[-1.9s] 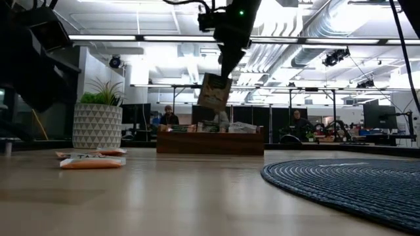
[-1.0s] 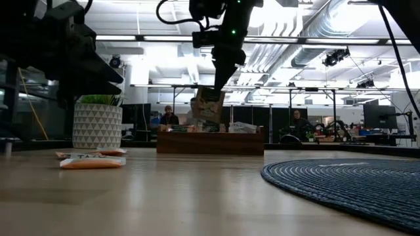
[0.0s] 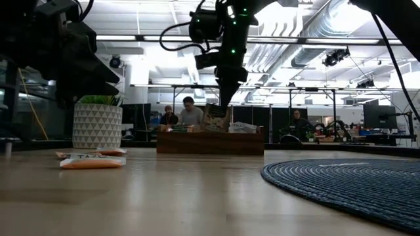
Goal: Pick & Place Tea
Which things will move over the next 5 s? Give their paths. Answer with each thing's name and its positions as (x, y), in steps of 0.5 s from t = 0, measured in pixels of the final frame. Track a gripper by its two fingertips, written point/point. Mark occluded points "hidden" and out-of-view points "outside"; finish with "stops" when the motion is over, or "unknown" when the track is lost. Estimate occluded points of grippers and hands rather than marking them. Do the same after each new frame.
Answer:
green and tan tea packet: (215, 120) (213, 121) (211, 122) (210, 124) (210, 126) stops
robot's left gripper: (116, 81)/(117, 68) (116, 81)/(117, 68) (116, 81)/(117, 68) (116, 81)/(117, 69) (93, 105)/(94, 93) (76, 118)/(75, 107) (68, 125)/(67, 114) (70, 123)/(69, 113) (72, 125)/(71, 114) (72, 136)/(71, 126) (78, 133)/(77, 121)
robot's right gripper: (223, 110)/(223, 110) (217, 109)/(217, 109) (219, 110)/(219, 110) (219, 110)/(219, 110) (210, 106)/(210, 106) (152, 76)/(155, 82) (133, 100)/(138, 108) (120, 102)/(120, 102) (94, 135)/(94, 135) (113, 159)/(113, 159) (132, 173)/(132, 173)

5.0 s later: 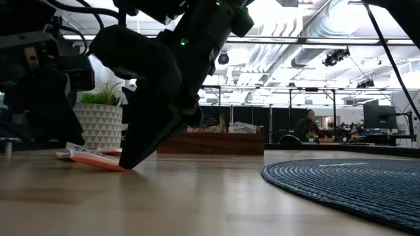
white and orange Tazo tea packet: (96, 158) (95, 158) (93, 158) (92, 158) (90, 158) (88, 157) (87, 157) (89, 156) (91, 154) (97, 156) (104, 154)
robot's left gripper: (78, 133)/(77, 121) (65, 145)/(72, 129) (58, 145)/(68, 127) (63, 146)/(75, 129) (59, 147)/(71, 130) (50, 145)/(63, 127) (56, 144)/(69, 126) (57, 143)/(68, 127) (71, 142)/(71, 141) (81, 139)/(81, 139) (100, 138)/(100, 138)
robot's right gripper: (132, 173)/(132, 173) (136, 176)/(136, 176) (133, 176)/(133, 176) (132, 176)/(132, 176) (125, 173)/(125, 173) (122, 169)/(122, 169) (121, 168)/(121, 168) (119, 165)/(119, 165) (120, 165)/(120, 165) (116, 123)/(116, 123) (128, 106)/(129, 107)

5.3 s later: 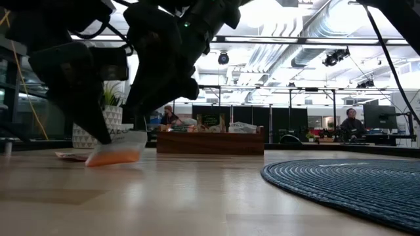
white and orange Tazo tea packet: (118, 148) (133, 123) (144, 94) (148, 89) (143, 85) (146, 89) (150, 94) (176, 107) (200, 94) (221, 102) (236, 118)
robot's left gripper: (107, 131)/(107, 131) (124, 96)/(124, 96) (134, 74)/(134, 74) (136, 69)/(136, 69) (136, 70)/(136, 70) (136, 70)/(136, 70) (137, 70)/(137, 69) (132, 72)/(134, 66) (117, 79)/(120, 75) (113, 82)/(117, 78) (112, 82)/(118, 78)
robot's right gripper: (131, 107)/(140, 115) (154, 105)/(163, 112) (158, 71)/(163, 83) (153, 56)/(156, 73) (145, 49)/(148, 65) (149, 65)/(149, 66) (154, 73)/(154, 73) (180, 92)/(180, 92) (202, 82)/(202, 82) (221, 85)/(221, 85) (239, 105)/(239, 105)

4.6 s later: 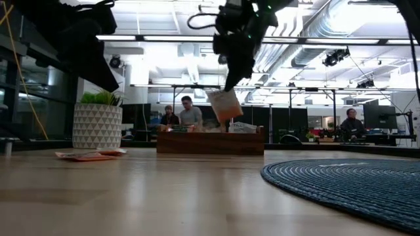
white and orange Tazo tea packet: (224, 105) (239, 121) (246, 128) (243, 128) stops
robot's left gripper: (113, 82)/(117, 78) (112, 82)/(118, 77) (112, 83)/(118, 77) (112, 83)/(118, 77) (112, 83)/(118, 77) (111, 83)/(118, 77) (100, 90)/(107, 86) (86, 117)/(95, 113) (80, 125)/(88, 119) (97, 124)/(97, 123) (108, 129)/(108, 129)
robot's right gripper: (225, 90)/(225, 90) (242, 109)/(242, 109) (247, 118)/(247, 118) (245, 116)/(245, 116) (244, 116)/(244, 116) (247, 118)/(247, 117) (237, 103)/(238, 105) (206, 72)/(208, 77) (193, 88)/(193, 88) (196, 96)/(196, 96) (221, 113)/(221, 113)

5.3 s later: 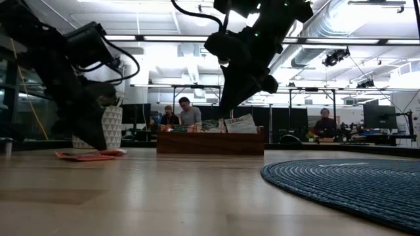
white and orange Tazo tea packet: (112, 152) (121, 155) (129, 156) (131, 157) (136, 157) (148, 157) (160, 157) (171, 157) (182, 156) (191, 156) (199, 157)
pink tea packet: (85, 157) (77, 158) (72, 159) stops
robot's left gripper: (103, 144)/(103, 144) (106, 154)/(106, 154) (148, 128)/(148, 128) (135, 116)/(135, 116) (121, 140)/(121, 140) (119, 165)/(119, 165) (128, 164)/(128, 164) (147, 158)/(147, 158) (169, 151)/(169, 151) (177, 148)/(177, 148) (181, 146)/(181, 146)
robot's right gripper: (221, 112)/(221, 112) (222, 112)/(222, 112) (217, 109)/(217, 109) (235, 120)/(235, 120) (240, 122)/(240, 122) (264, 129)/(264, 129) (226, 140)/(226, 140) (219, 135)/(224, 140) (214, 137)/(228, 153) (205, 140)/(217, 154) (212, 149)/(225, 163)

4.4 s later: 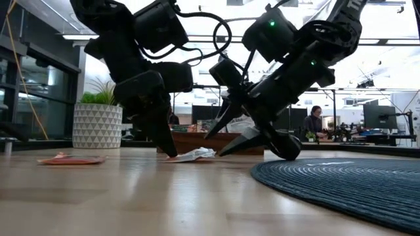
white and orange Tazo tea packet: (190, 156) (197, 157) (205, 157) (206, 158) (202, 151) (219, 119) (241, 84) (243, 85) (241, 105) (241, 124) (247, 132)
robot's left gripper: (175, 148)/(175, 148) (183, 143)/(183, 143) (182, 165)/(182, 165) (183, 166)/(183, 166) (166, 127)/(167, 126) (157, 111)/(160, 108) (147, 100)/(149, 88) (158, 83)/(158, 68) (158, 85)/(159, 71) (157, 87)/(158, 74) (154, 91)/(155, 78)
robot's right gripper: (205, 140)/(218, 155) (209, 146)/(221, 159) (212, 149)/(225, 163) (220, 157)/(221, 158) (219, 156)/(219, 156) (220, 106)/(220, 106) (248, 75)/(248, 75) (246, 77)/(246, 77) (241, 100)/(241, 100) (242, 118)/(242, 118) (250, 127)/(250, 127)

